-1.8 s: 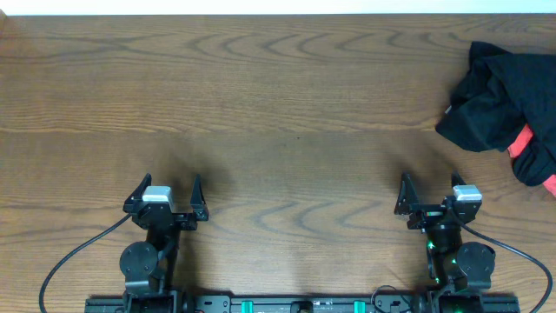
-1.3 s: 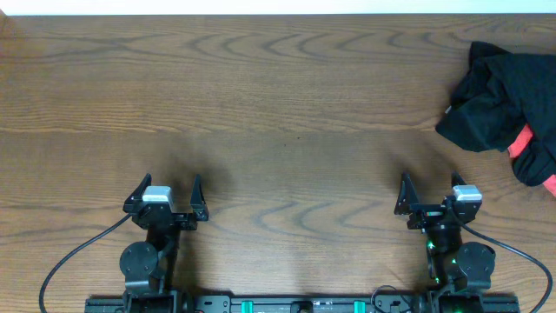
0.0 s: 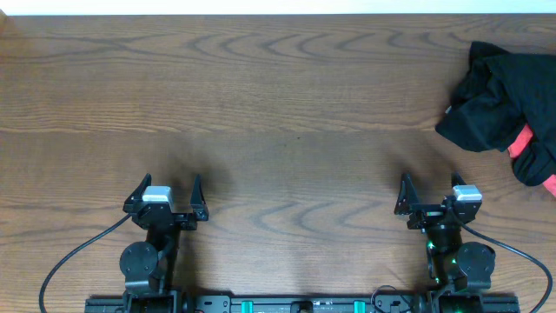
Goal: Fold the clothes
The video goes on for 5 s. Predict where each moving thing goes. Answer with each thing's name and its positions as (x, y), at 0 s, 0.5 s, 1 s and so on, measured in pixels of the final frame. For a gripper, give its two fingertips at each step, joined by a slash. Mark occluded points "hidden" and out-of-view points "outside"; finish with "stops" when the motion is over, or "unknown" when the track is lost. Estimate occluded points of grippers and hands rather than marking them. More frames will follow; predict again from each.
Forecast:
robot's right gripper: (405, 173)/(451, 173) (405, 173)/(451, 173) (405, 173)/(451, 173) (405, 173)/(451, 173) (407, 169)/(453, 167) (419, 169)/(468, 158) (505, 119)/outside outside outside outside outside

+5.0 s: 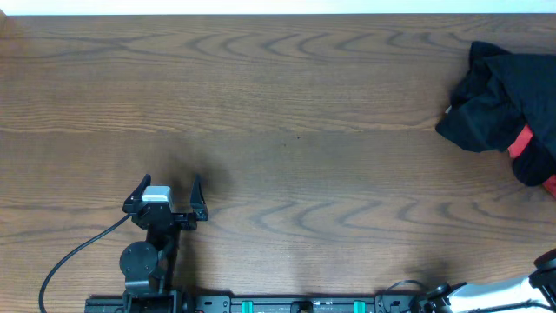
black drawstring pants: (513, 103) (513, 103) (510, 97) (485, 80) (393, 73) (331, 82) (312, 93) (301, 100) stops
robot's left gripper: (151, 174)/(197, 175) (151, 174)/(197, 175) (151, 174)/(197, 175) (151, 174)/(197, 175) (151, 174)/(197, 175) (151, 174)/(197, 175) (151, 174)/(197, 175) (151, 174)/(197, 175) (151, 174)/(197, 175) (201, 174)/(239, 196) (213, 147)/(250, 173)
robot's right gripper: outside outside outside (489, 38)/(489, 38) (327, 64)/(327, 64) (252, 119)/(252, 119) (226, 141)/(236, 133) (308, 84)/(344, 81) (368, 107)/(404, 118) (367, 117)/(403, 128) (367, 118)/(403, 130)

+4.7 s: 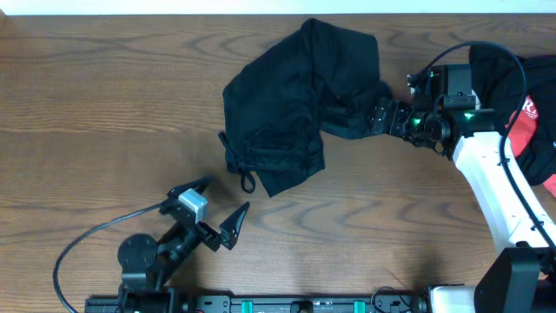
robot's left gripper: (212, 175)/(248, 201) (214, 115)/(251, 141) (257, 127)/(295, 153) (275, 128)/(311, 149) (292, 140)/(324, 164) (291, 132)/(325, 153) (297, 130)/(333, 146) (289, 138)/(325, 151) (291, 144)/(325, 159) (291, 143)/(324, 160) (303, 150)/(309, 153)
robot's right gripper: (367, 117)/(403, 128) (368, 120)/(404, 132) (374, 119)/(411, 131) (407, 113)/(442, 134) (421, 116)/(454, 140) (420, 118)/(454, 142) (420, 121)/(453, 145) stops

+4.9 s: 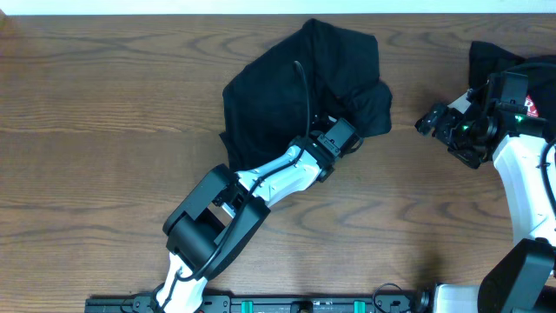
black drawstring pants: (301, 100) (301, 100) (307, 102) (310, 107) (293, 118) (270, 119) (261, 120) (261, 121) (264, 126) (267, 131) (254, 139)
robot's left gripper: (301, 148)/(311, 154) (301, 151)/(303, 152) (293, 130)/(295, 131) (265, 124)/(268, 125) (247, 117)/(249, 118) (219, 106)/(221, 106) (208, 103)/(211, 103) (210, 103)/(213, 103) (230, 121)/(234, 122) (236, 132)/(239, 133) (238, 148)/(241, 149)
robot's right gripper: (419, 123)/(452, 148) (418, 123)/(451, 147) (404, 117)/(433, 140) (390, 112)/(417, 129) (357, 102)/(371, 104) (320, 115)/(339, 114) (300, 121)/(315, 120) (288, 130)/(304, 125) (305, 115)/(322, 111) (342, 100)/(361, 101) (357, 89)/(380, 91)

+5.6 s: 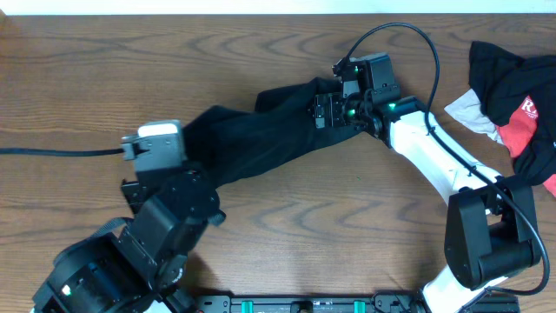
black drawstring pants: (233, 150) (221, 144) (211, 142) (191, 153) (191, 153) (191, 153) (191, 153) (191, 153) (191, 153) (191, 151) (196, 144)
robot's left gripper: (180, 146)/(183, 146) (126, 138)/(129, 136) (90, 139)/(95, 136) (61, 164)/(96, 136) (115, 170)/(146, 147) (149, 175)/(160, 167) (157, 179)/(165, 173) (149, 181)/(158, 175) stops
robot's right gripper: (308, 108)/(343, 104) (308, 115)/(343, 112) (308, 122)/(343, 119) (298, 125)/(332, 120) (272, 126)/(297, 116) (280, 124)/(290, 120) (299, 112)/(317, 109) (338, 100)/(362, 99) (318, 125)/(333, 122) (326, 114)/(326, 114) (319, 80)/(319, 80)

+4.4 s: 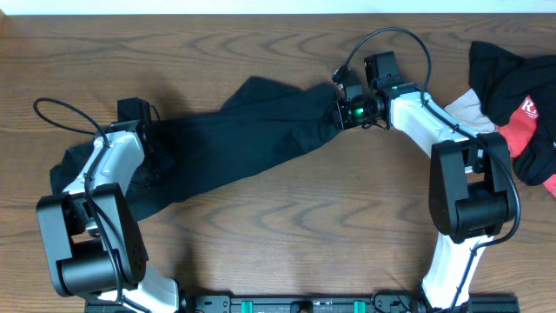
black drawstring pants: (191, 153) (193, 144) (209, 141) (239, 137) (252, 134) stops
robot's left gripper: (149, 180)/(158, 175) (149, 180)/(158, 174) (147, 178)/(156, 173) (148, 181)/(156, 177) (161, 169)/(168, 166) (161, 168)/(168, 164) (161, 166)/(168, 163) (161, 167)/(168, 163) (161, 167)/(168, 163) (161, 167)/(168, 163) (152, 168)/(160, 165)
robot's right gripper: (326, 117)/(326, 117) (320, 80)/(320, 80) (330, 87)/(330, 87) (380, 95)/(380, 95) (395, 77)/(396, 77) (374, 51)/(375, 51) (353, 41)/(359, 41) (332, 65)/(357, 66) (350, 70)/(379, 72) (373, 75)/(404, 77) (368, 75)/(398, 75)

